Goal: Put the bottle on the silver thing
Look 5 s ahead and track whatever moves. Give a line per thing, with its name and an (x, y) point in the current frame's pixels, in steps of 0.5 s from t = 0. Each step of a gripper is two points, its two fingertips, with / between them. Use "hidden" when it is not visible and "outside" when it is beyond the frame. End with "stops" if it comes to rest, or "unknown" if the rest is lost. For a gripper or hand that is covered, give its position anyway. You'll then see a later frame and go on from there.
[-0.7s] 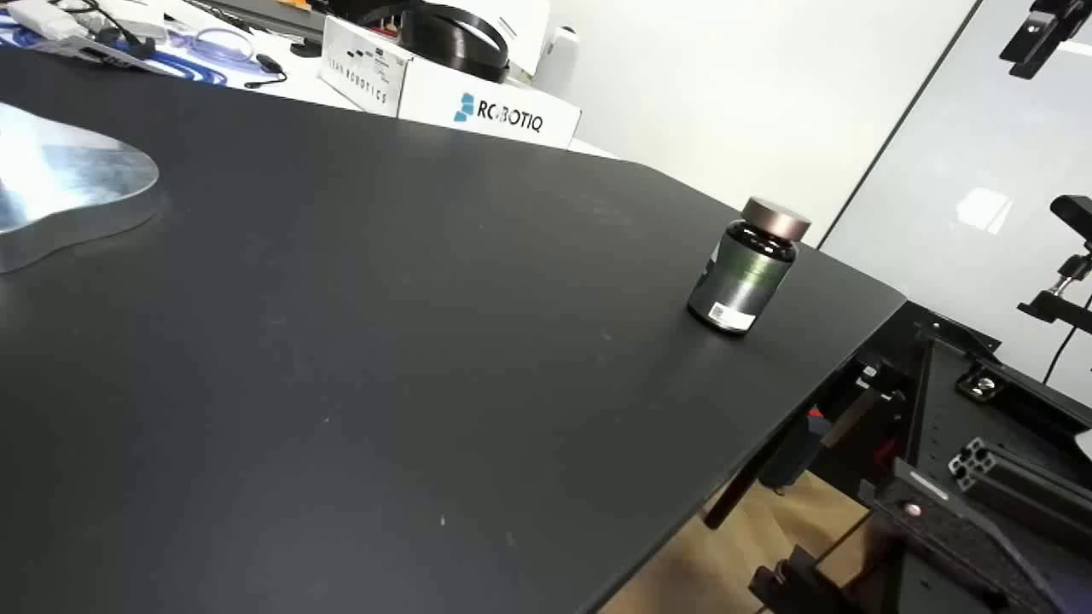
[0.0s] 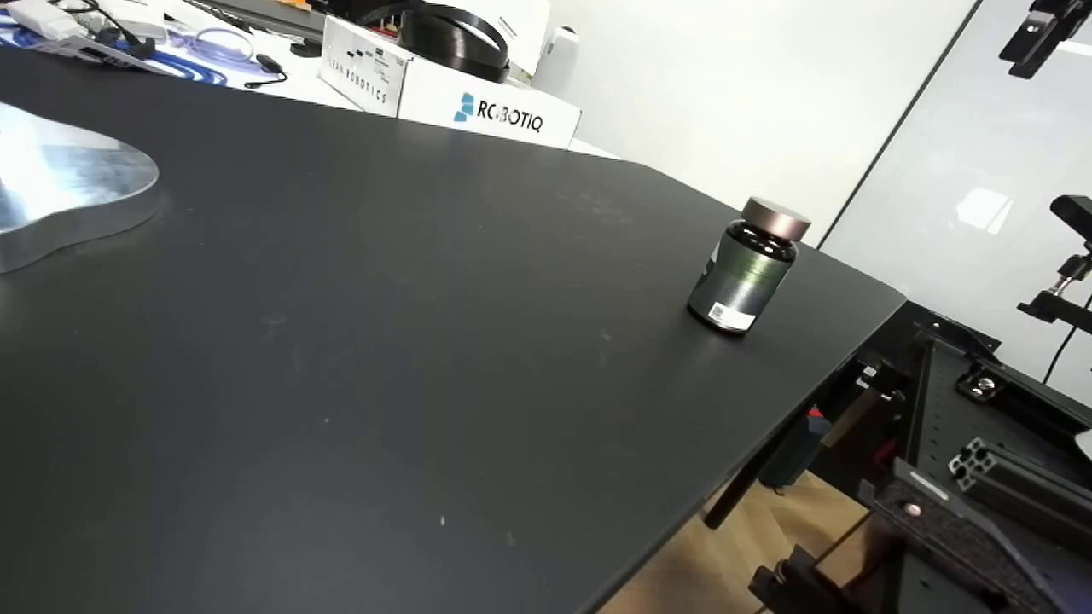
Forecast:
dark green bottle with metallic cap: (749, 268) (749, 268) (749, 268) (749, 268) (749, 268) (749, 268) (749, 268) (750, 265) (758, 230) (766, 194) (745, 156)
gripper: (1016, 75)/(1009, 61) (933, 51)/(927, 32) (864, 61)/(869, 43) (819, 103)/(828, 94) (793, 148)/(803, 149) (782, 181)/(789, 189) (776, 203)/(781, 214) (771, 223)/(772, 233) (791, 143)/(792, 142) (805, 124)/(806, 121) (792, 123)/(793, 120)

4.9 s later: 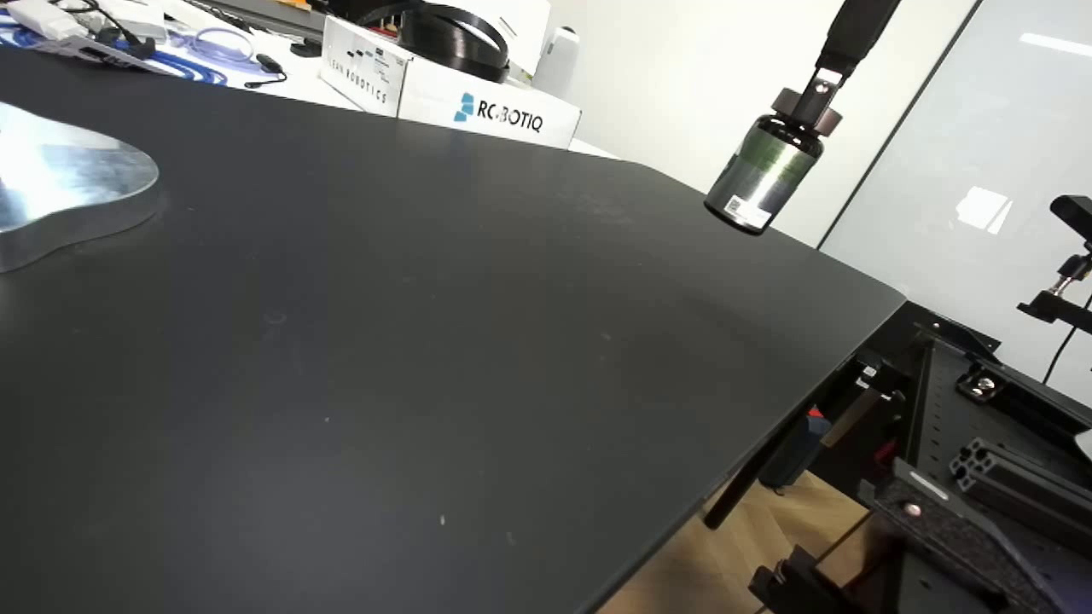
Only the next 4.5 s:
dark green bottle with metallic cap: (773, 164) (561, 108) (349, 52) (156, 13) (52, 36) (24, 30) (55, 43) (61, 45) (66, 46) (70, 48)
gripper: (800, 125)/(801, 122) (664, 88)/(657, 84) outside outside outside outside outside outside outside outside

